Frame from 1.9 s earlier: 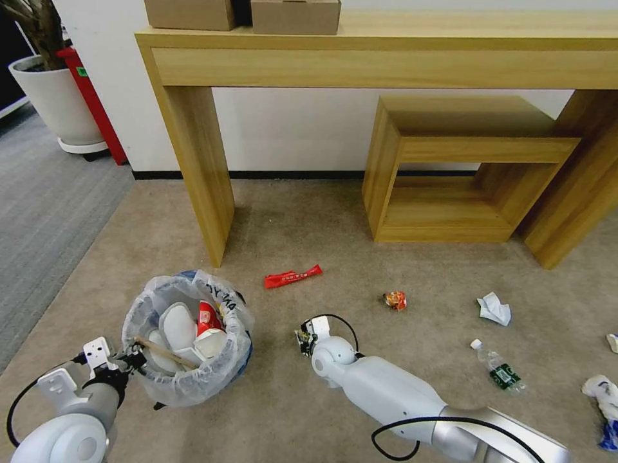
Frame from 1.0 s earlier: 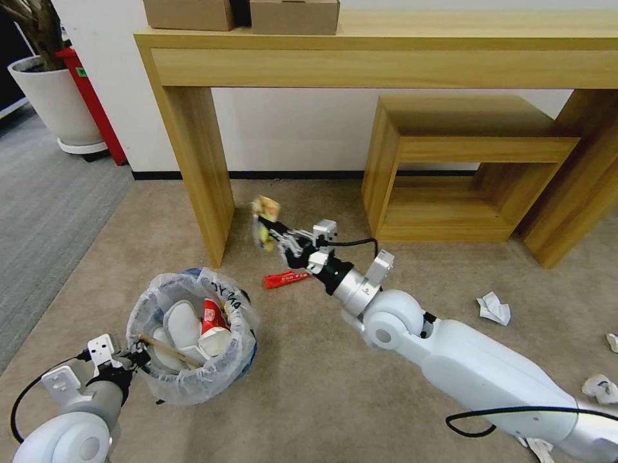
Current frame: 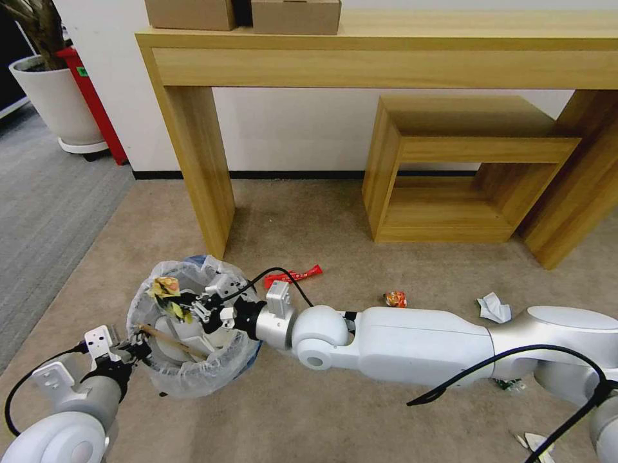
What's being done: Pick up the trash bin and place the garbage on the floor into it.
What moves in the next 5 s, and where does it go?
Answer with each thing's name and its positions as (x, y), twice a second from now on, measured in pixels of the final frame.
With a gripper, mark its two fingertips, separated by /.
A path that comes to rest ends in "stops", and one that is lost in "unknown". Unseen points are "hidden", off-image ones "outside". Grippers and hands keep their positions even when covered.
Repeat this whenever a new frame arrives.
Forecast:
yellow snack wrapper: (171, 299) (186, 313) (201, 327) (210, 336) stops
long red plastic wrapper: (293, 277) (293, 277) (293, 277) (293, 277) (293, 277) (293, 277) (293, 277) (293, 277) (292, 280) (291, 289) (291, 301)
crumpled orange wrapper: (395, 301) (395, 301) (395, 301) (395, 301) (395, 301) (395, 301) (395, 301) (395, 301) (395, 304) (397, 314) (401, 328)
robot's right gripper: (168, 296)/(168, 297) (185, 296)/(174, 308) (201, 286)/(174, 318) (244, 201)/(206, 217) (388, 128)/(351, 127) (518, 188)/(471, 181) (537, 236)/(485, 224) (529, 248)/(477, 236) (524, 245)/(473, 235) (521, 243)/(470, 234) (513, 244)/(462, 235)

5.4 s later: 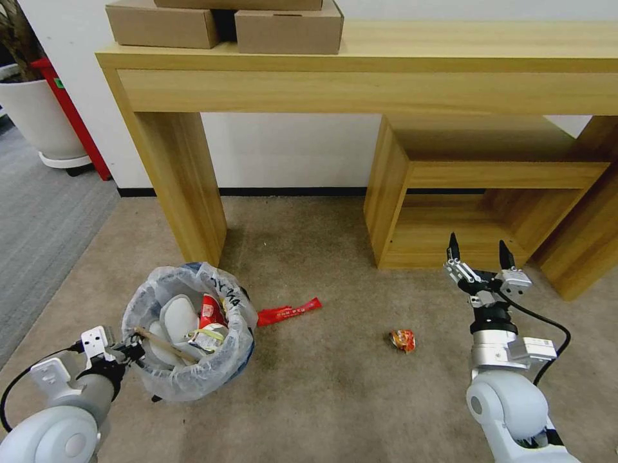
long red plastic wrapper: (289, 312) (290, 317) (290, 317) (290, 317) (290, 317) (290, 317) (307, 317) (322, 317) (325, 329) (325, 341) (324, 345)
crumpled orange wrapper: (403, 340) (406, 348) (406, 347) (406, 347) (406, 347) (406, 347) (425, 347) (441, 347) (448, 361) (452, 375) (454, 380)
robot's right gripper: (504, 244)/(455, 236) (503, 242)/(454, 234) (501, 241)/(453, 233) (497, 243)/(449, 234) (496, 242)/(449, 234) (495, 246)/(448, 238) (494, 247)/(446, 240) stops

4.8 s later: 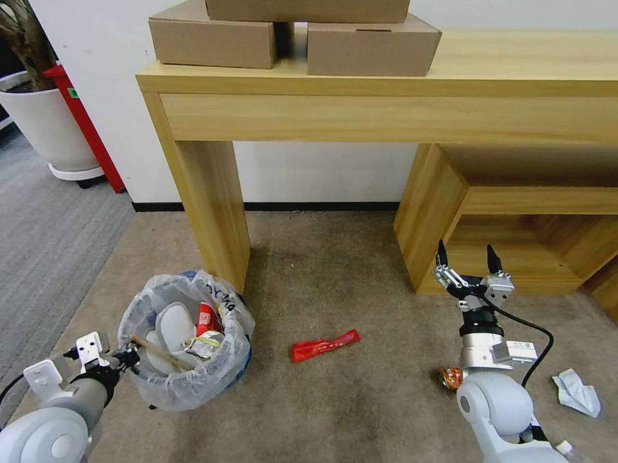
trash bin with plastic liner: (186, 340) (187, 342) (196, 349) (196, 353) (194, 353) (193, 351) (194, 352) stops
yellow snack wrapper: (203, 345) (204, 346) (214, 354) (214, 358) (211, 357) (210, 355) (211, 355) (214, 356) stops
long red plastic wrapper: (324, 345) (324, 345) (324, 345) (324, 345) (324, 345) (324, 345) (324, 345) (323, 348) (324, 350) (333, 341) (339, 298)
robot's left gripper: (139, 340)/(139, 340) (139, 340)/(140, 340) (149, 348)/(149, 347) (149, 350)/(149, 350) (148, 351)/(148, 350) (147, 349)/(147, 349) (147, 351)/(147, 350) stops
robot's right gripper: (491, 248)/(443, 242) (488, 248)/(441, 242) (487, 245)/(441, 238) (438, 259)/(401, 250) (384, 319)/(354, 300) (361, 348)/(333, 329) (353, 351)/(327, 333) (347, 349)/(329, 339) (339, 345)/(334, 342) (341, 338)/(341, 337) (356, 293)/(355, 293)

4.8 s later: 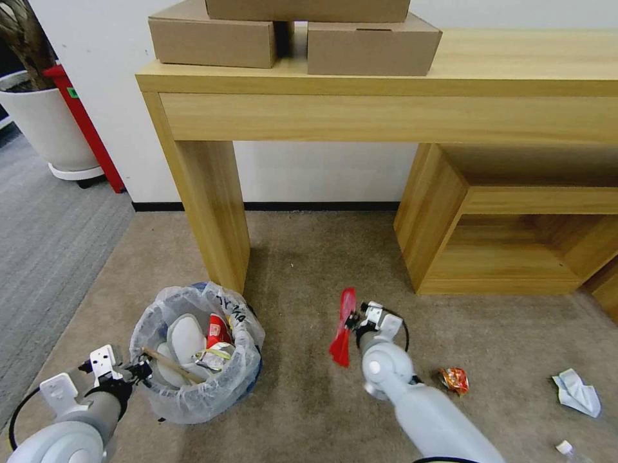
long red plastic wrapper: (344, 327) (331, 255) (252, 240) (197, 265) (187, 291) (201, 303) (205, 308) (206, 310) stops
robot's left gripper: (149, 352)/(150, 352) (153, 351)/(153, 351) (153, 347)/(153, 347) stops
robot's right gripper: (349, 320)/(349, 320) (341, 245)/(341, 245) (269, 204)/(269, 204) (206, 242)/(206, 242) (171, 267)/(171, 267) (189, 278)/(180, 285) (209, 276)/(182, 297) (291, 200)/(258, 209) (385, 173)/(351, 171) (473, 193)/(431, 188) (509, 221)/(460, 215)

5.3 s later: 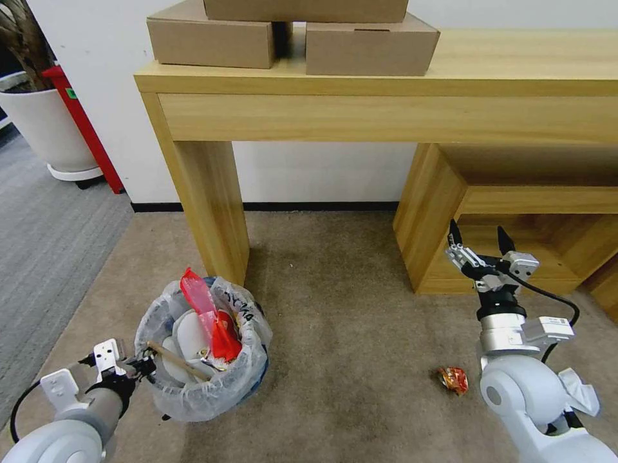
crumpled orange wrapper: (454, 380) (435, 367) (412, 357) (386, 346) (363, 339) (343, 334) (333, 333) (323, 332) (317, 332) (317, 334) (319, 348)
robot's right gripper: (502, 229)/(455, 221) (501, 232)/(455, 223) (498, 234)/(452, 225) (497, 234)/(451, 225) (495, 236)/(449, 227) (493, 238)/(447, 229) stops

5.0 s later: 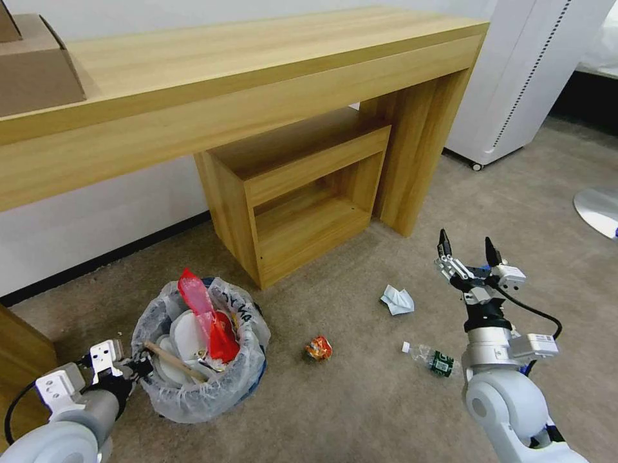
crumpled orange wrapper: (319, 348) (319, 354) (320, 360) (320, 360) (320, 360) (320, 360) (320, 360) (318, 361) (312, 364) (306, 360) (301, 347)
robot's right gripper: (490, 240)/(445, 231) (484, 243)/(440, 235) (472, 249)/(431, 240) (415, 295)/(383, 279) (385, 334)/(350, 331) (369, 340)/(335, 346) (350, 354)/(322, 371) (334, 352)/(309, 372) (330, 350)/(305, 369) (316, 356)/(298, 370) (321, 350)/(306, 360)

